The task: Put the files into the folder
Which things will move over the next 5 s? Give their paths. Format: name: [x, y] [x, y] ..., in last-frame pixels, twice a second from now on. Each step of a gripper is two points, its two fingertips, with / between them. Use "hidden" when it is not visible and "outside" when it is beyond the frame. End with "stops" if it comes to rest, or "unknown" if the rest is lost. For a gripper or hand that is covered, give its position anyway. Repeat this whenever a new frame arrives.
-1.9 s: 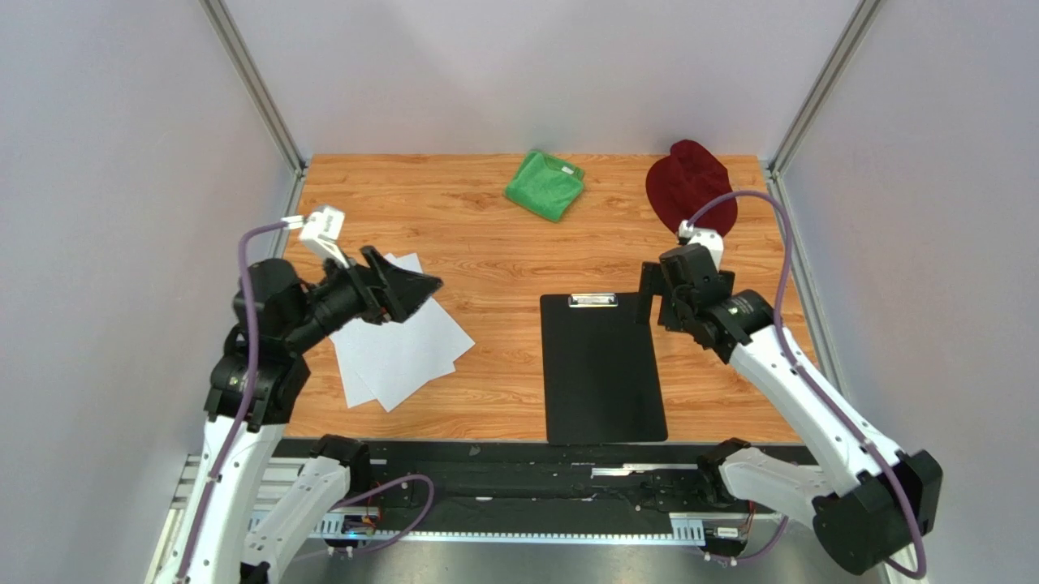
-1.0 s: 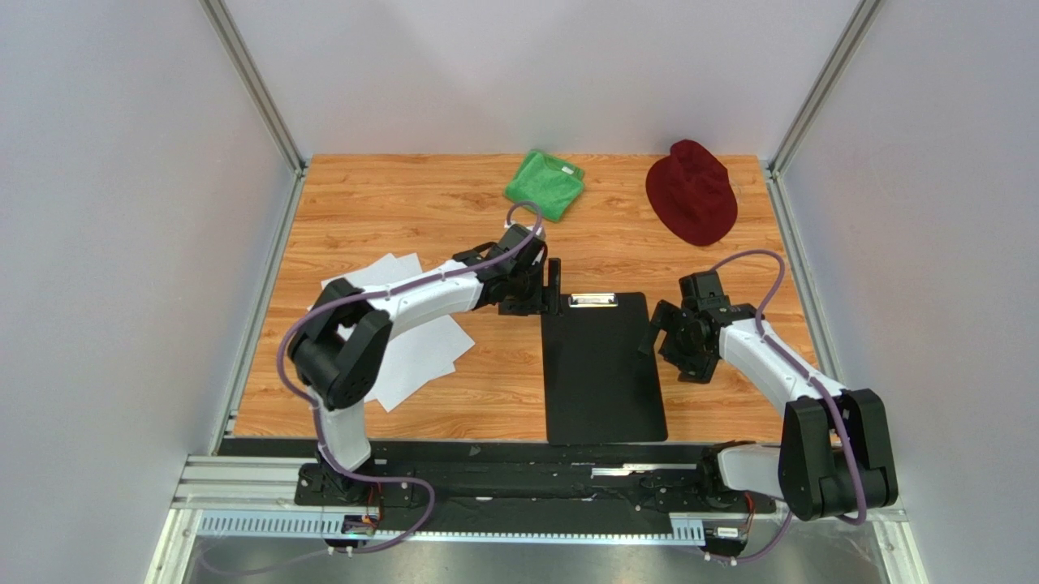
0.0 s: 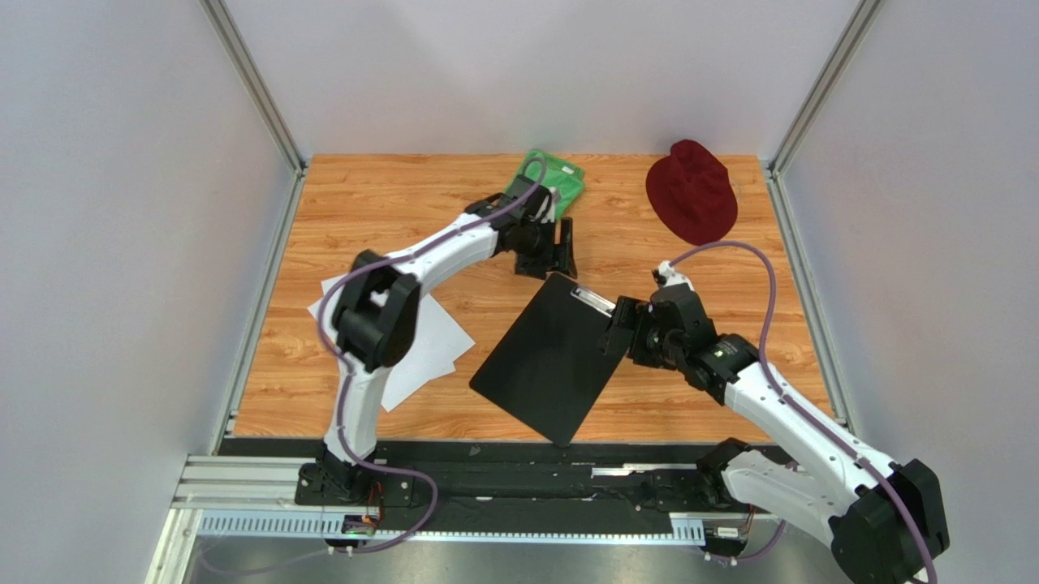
black clipboard: [557, 355] [557, 355] [559, 355] [576, 338] stops
robot's left gripper: [547, 276]/[576, 274] [528, 341]/[552, 341] [548, 364]/[573, 363] [554, 324]/[579, 320] [434, 298]/[456, 285] [402, 347]/[415, 330] [408, 356]/[417, 339] [404, 349]/[412, 335] [401, 330]/[416, 304] [402, 337]/[416, 309] [409, 337]/[421, 310]
robot's right gripper: [598, 345]/[637, 352] [592, 285]/[619, 276] [594, 305]/[616, 297] [636, 324]/[649, 324] [567, 300]/[595, 300] [458, 351]/[481, 354] [442, 347]/[467, 354] [447, 338]/[475, 337] [454, 329]/[481, 327] [434, 343]/[458, 339] [431, 351]/[452, 348]

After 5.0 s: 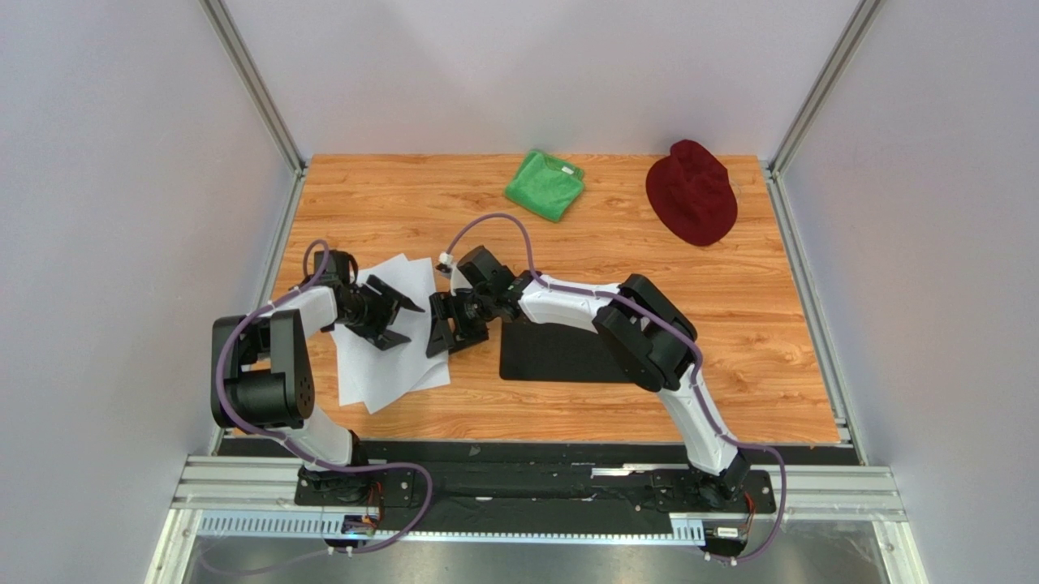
white paper sheet: [386, 331] [388, 331] [390, 344] [538, 369] [567, 345] [566, 341] stops
robot's left gripper: [408, 337]/[421, 310] [409, 338]/[422, 311] [384, 295]/[402, 269] [391, 289]/[412, 266] [400, 293]/[420, 272] [407, 293]/[428, 272] [463, 323]/[490, 313] [502, 336]/[531, 335] [514, 339]/[543, 339] [522, 340]/[550, 338] [531, 339]/[558, 333]
robot's right gripper: [431, 352]/[451, 348] [430, 338]/[442, 339] [443, 344]/[443, 344] [581, 343]/[581, 343] [611, 303]/[611, 303] [611, 307]/[620, 285] [621, 268]/[668, 258] [642, 320]/[653, 321] [641, 325]/[648, 325] [645, 325]/[645, 325] [642, 319]/[642, 319]

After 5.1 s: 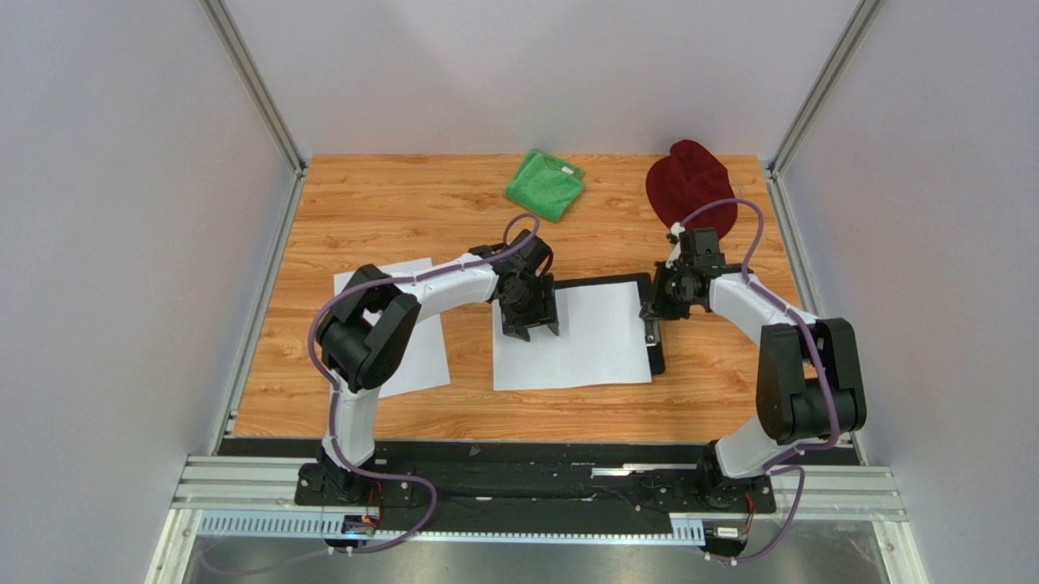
robot's left gripper: [531, 339]/[558, 333] [528, 337]/[555, 331] [525, 335]/[553, 331] [488, 308]/[525, 302] [468, 343]/[505, 335] [490, 338]/[521, 326] [493, 336]/[522, 325] [500, 333]/[514, 327] [496, 329]/[513, 324] [490, 324]/[509, 320] [479, 325]/[512, 320]

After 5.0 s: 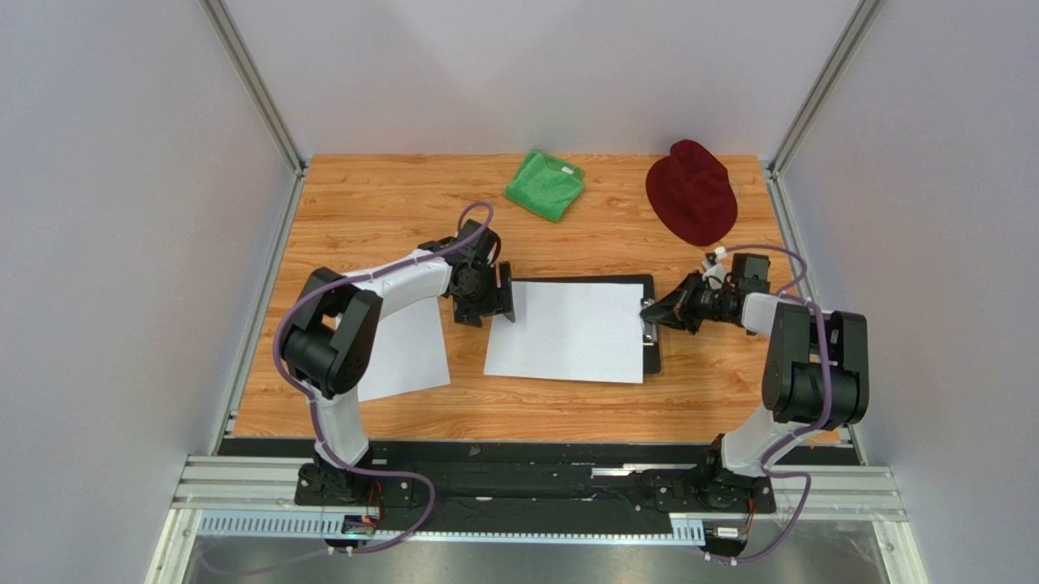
robot's left gripper: [482, 324]/[513, 318] [479, 332]/[511, 326] [535, 314]/[563, 312] [547, 328]/[573, 324] [548, 328]/[573, 323] [548, 328]/[573, 323] [548, 328]/[573, 323] [542, 326]/[568, 320] [548, 326]/[572, 317] [547, 326]/[570, 312] [545, 325]/[568, 308]
robot's right gripper: [642, 312]/[642, 312] [639, 314]/[639, 314] [634, 324]/[634, 324] [618, 318]/[647, 327] [632, 326]/[655, 329] [633, 329]/[651, 331] [642, 328]/[645, 328] [633, 326]/[639, 328] stops

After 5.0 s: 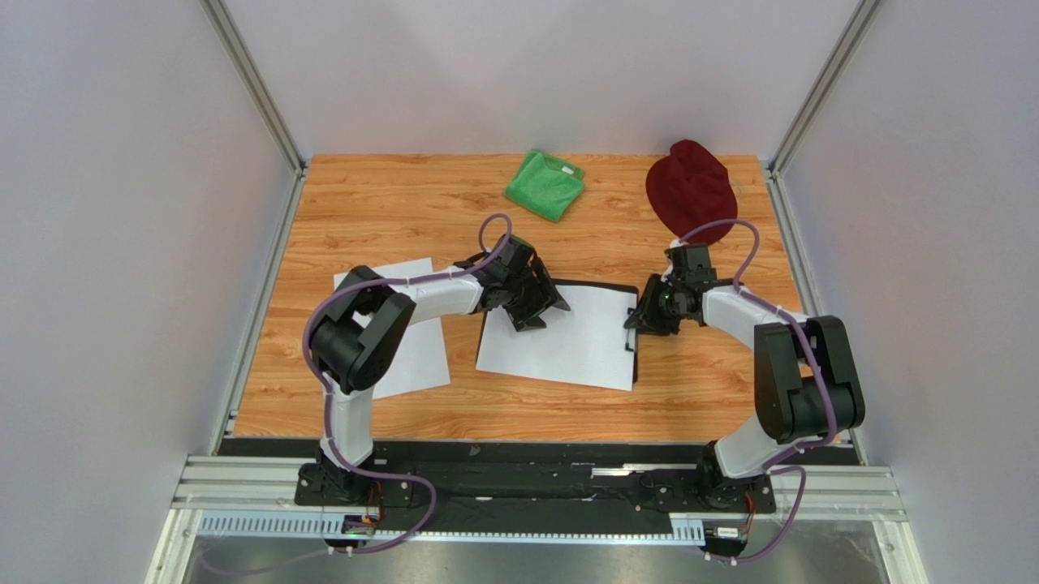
robot's left gripper: [545, 324]/[568, 308] [541, 327]/[565, 310] [541, 326]/[565, 309] [541, 329]/[568, 309] [454, 290]/[487, 277] [370, 354]/[393, 325] [382, 376]/[396, 344] [392, 374]/[402, 342] [394, 376]/[404, 343] [402, 378]/[411, 345] [376, 351]/[391, 313]
robot's right gripper: [629, 325]/[636, 328] [629, 326]/[636, 329] [629, 326]/[636, 329] [617, 318]/[649, 327] [587, 288]/[623, 289] [433, 343]/[462, 337] [424, 367]/[457, 355] [415, 368]/[448, 358] [415, 337]/[443, 334] [430, 339]/[462, 334] [432, 333]/[464, 319]

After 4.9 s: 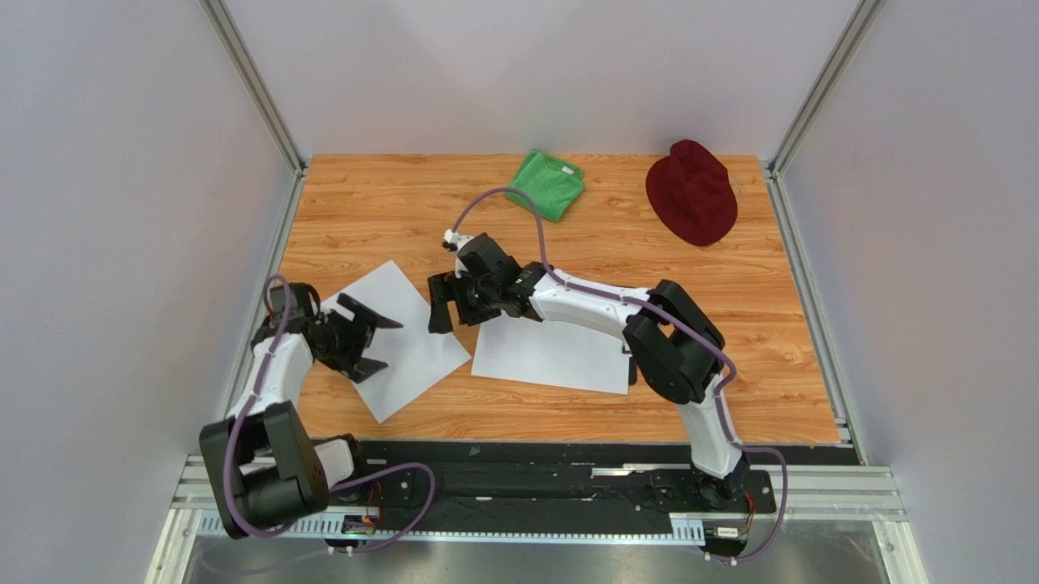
white paper sheet: [386, 337] [388, 337] [390, 333] [388, 336] [388, 337] [388, 336] [392, 336] [397, 339] [453, 350] [540, 334] [549, 330]
robot's left gripper: [385, 364]/[399, 327] [382, 366]/[394, 327] [390, 365]/[398, 325] [393, 366]/[401, 327] [394, 369]/[403, 329] [395, 370]/[404, 331] [395, 370]/[404, 331] [395, 371]/[404, 332] [368, 318]/[387, 289] [396, 327]/[420, 301] [399, 325]/[422, 300]
robot's right gripper: [432, 330]/[464, 319] [437, 352]/[469, 331] [418, 358]/[448, 343] [411, 344]/[434, 349] [418, 347]/[438, 356] [412, 337]/[431, 342] [406, 331]/[426, 326] [422, 342]/[433, 339] [481, 342]/[482, 341] [575, 313]/[575, 312] [575, 303]/[577, 294]

